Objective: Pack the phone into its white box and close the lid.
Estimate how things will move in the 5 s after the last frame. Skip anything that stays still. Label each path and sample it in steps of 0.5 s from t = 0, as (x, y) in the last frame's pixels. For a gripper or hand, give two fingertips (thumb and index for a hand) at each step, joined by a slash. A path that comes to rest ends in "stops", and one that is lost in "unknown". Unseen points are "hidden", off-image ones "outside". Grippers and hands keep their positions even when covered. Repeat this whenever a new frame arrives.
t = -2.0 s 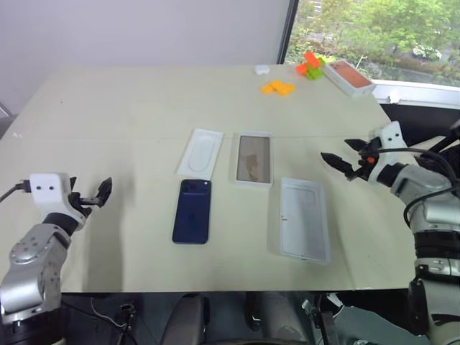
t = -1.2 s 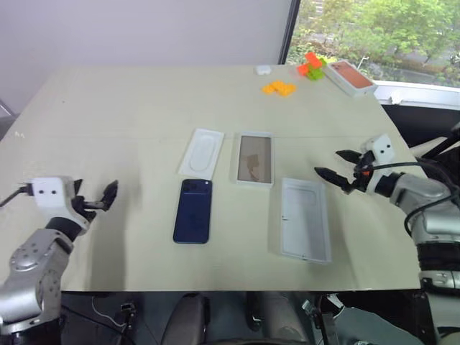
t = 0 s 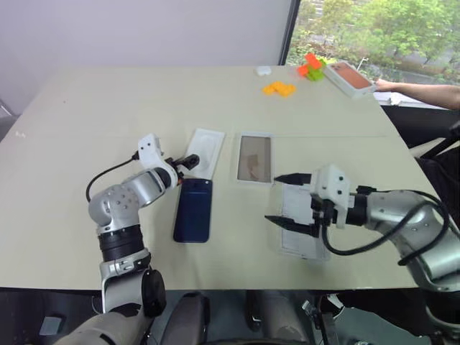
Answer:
white moulded insert tray: (201, 154) (201, 154) (203, 153) (206, 152) (207, 151) (208, 150) (208, 149) (222, 130) (255, 149) (249, 146) (256, 150)
left gripper: (198, 157)/(185, 173) (198, 154)/(185, 172) (194, 154)/(184, 170) (190, 155)/(184, 167) (194, 157)/(189, 166) (198, 160)/(195, 166) (201, 160)/(198, 165) (206, 147)/(205, 150) (241, 162)/(240, 167) (239, 160)/(239, 164) (247, 163)/(245, 166)
right gripper: (264, 216)/(274, 179) (263, 194)/(280, 164) (259, 197)/(276, 166) (255, 199)/(271, 168) (254, 200)/(270, 169) (254, 200)/(269, 169) (252, 200)/(268, 169) (266, 192)/(283, 162) (285, 191)/(303, 162) (282, 192)/(300, 162) (281, 191)/(299, 162)
human hand: (374, 89)/(372, 84) (377, 99)/(373, 94) (377, 101)/(373, 94) (378, 103)/(374, 93) (376, 91)/(372, 84) (373, 80)/(370, 74) (384, 70)/(378, 69) outside outside outside outside

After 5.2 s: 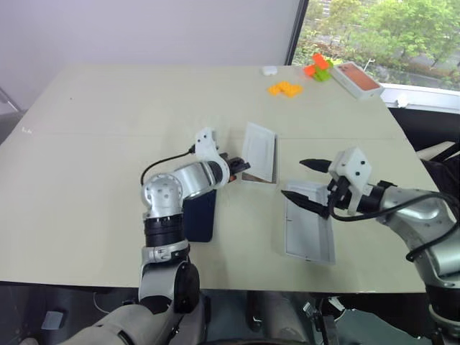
white moulded insert tray: (259, 152) (259, 154) (262, 156) (262, 157) (259, 158) (258, 157) (258, 161) (259, 169) (259, 174) stops
white box base: (260, 160) (260, 160) (260, 160) (260, 160) (259, 160) (257, 160) (258, 162) (259, 170) (259, 175) stops
left gripper: (249, 164)/(248, 167) (251, 165)/(250, 169) (254, 167)/(252, 170) (256, 158)/(250, 166) (237, 156)/(223, 158) (204, 182)/(189, 171) (204, 197)/(190, 183) (194, 192)/(179, 180) (186, 191)/(172, 185) (183, 196)/(173, 197) (180, 201)/(173, 209)
right gripper: (280, 190)/(299, 162) (285, 192)/(304, 166) (285, 193)/(305, 167) (285, 193)/(304, 167) (279, 181)/(292, 164) (263, 166)/(266, 164) (253, 173)/(256, 170) (251, 184)/(254, 181) (242, 195)/(245, 192) (229, 202)/(232, 198) (216, 208)/(218, 205)

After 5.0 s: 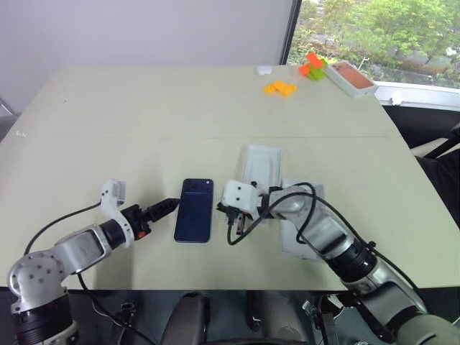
white moulded insert tray: (262, 174) (261, 174) (261, 175) (261, 175) (261, 175) (261, 174) (261, 174) (261, 174) (262, 177) (255, 192) (249, 203)
white box base: (261, 175) (261, 175) (261, 175) (261, 175) (261, 175) (261, 175) (261, 175) (261, 175) (262, 178) (255, 193) (249, 205)
dark blue phone: (193, 211) (193, 211) (193, 211) (191, 211) (189, 212) (191, 212) (190, 206) (187, 194) (186, 188) (184, 184) (183, 181)
left gripper: (180, 201)/(173, 209) (186, 201)/(176, 210) (192, 201)/(179, 211) (200, 204)/(184, 215) (205, 213)/(191, 222) (197, 221)/(193, 225) (196, 214)/(193, 218) (196, 202)/(193, 206) (196, 195)/(194, 199) (194, 191)/(191, 195) (193, 188)/(190, 192)
right gripper: (216, 208)/(218, 205) (214, 209)/(216, 207) (212, 210)/(214, 208) (208, 210)/(210, 208) (206, 210)/(208, 207) (210, 207)/(213, 204) (231, 194)/(233, 192) (249, 190)/(253, 181) (255, 212)/(259, 193) (254, 227)/(256, 217) (252, 240)/(253, 236)

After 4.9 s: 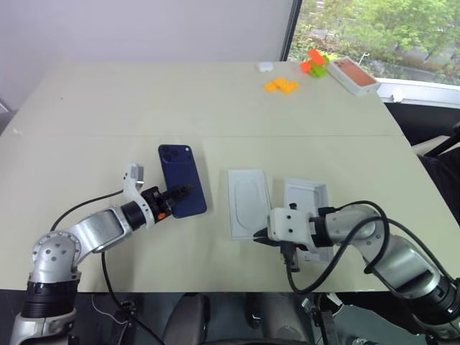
dark blue phone: (183, 181) (189, 179) (215, 175) (245, 190) (246, 201) (249, 202) (250, 203) (248, 203) (249, 204) stops
left gripper: (193, 188)/(190, 192) (199, 187)/(196, 192) (224, 183)/(221, 188) (253, 198)/(250, 202) (251, 209)/(248, 213) (253, 209)/(251, 214) (257, 209)/(251, 214) (261, 201)/(240, 213) (242, 200)/(229, 209) (224, 198)/(217, 205) (201, 180)/(184, 179)
right gripper: (253, 240)/(254, 236) (251, 239)/(252, 231) (258, 231)/(261, 208) (276, 224)/(280, 203) (277, 224)/(280, 203) (277, 224)/(281, 203) (277, 224)/(281, 203) (276, 223)/(280, 202) (275, 221)/(279, 201) (274, 220)/(278, 200) (273, 196)/(275, 192)

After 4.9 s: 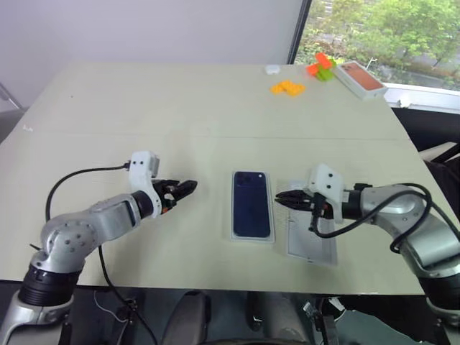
left gripper: (197, 183)/(180, 183) (219, 171)/(201, 163) (221, 178)/(204, 168) (218, 183)/(201, 173) (214, 179)/(196, 170) (210, 179)/(191, 170) (208, 182)/(190, 173) (206, 185)/(189, 175) (201, 212)/(186, 198) (202, 214)/(187, 200) (205, 214)/(190, 199)
right gripper: (275, 200)/(276, 196) (268, 180)/(271, 178) (264, 175)/(267, 173) (261, 179)/(264, 177) (255, 168)/(258, 166) (255, 175)/(258, 173) (260, 188)/(262, 186) (264, 201)/(265, 198) (272, 211)/(274, 209) (279, 217)/(283, 201) (276, 210)/(292, 190)

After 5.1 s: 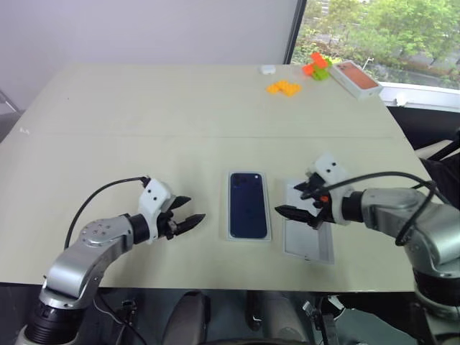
white box lid with blue phone picture: (308, 221) (308, 221) (306, 219) (305, 215) (282, 202) (230, 185) (198, 181) (209, 200) (218, 202) (236, 207) (236, 211)
left gripper: (206, 214)/(191, 198) (215, 216)/(202, 198) (219, 216)/(206, 198) (220, 215)/(207, 197) (213, 210)/(200, 193) (194, 201)/(181, 185) (182, 200)/(169, 184) (181, 207)/(168, 190) (199, 210)/(187, 191) (229, 211)/(217, 190) (226, 192)/(212, 173)
right gripper: (275, 208)/(293, 188) (274, 207)/(298, 197) (276, 210)/(296, 206) (273, 207)/(281, 207) (255, 194)/(259, 196) (216, 171)/(220, 175) (194, 163)/(198, 169) (203, 183)/(208, 188) (218, 171)/(226, 184) (250, 180)/(257, 182) (264, 197)/(275, 181)

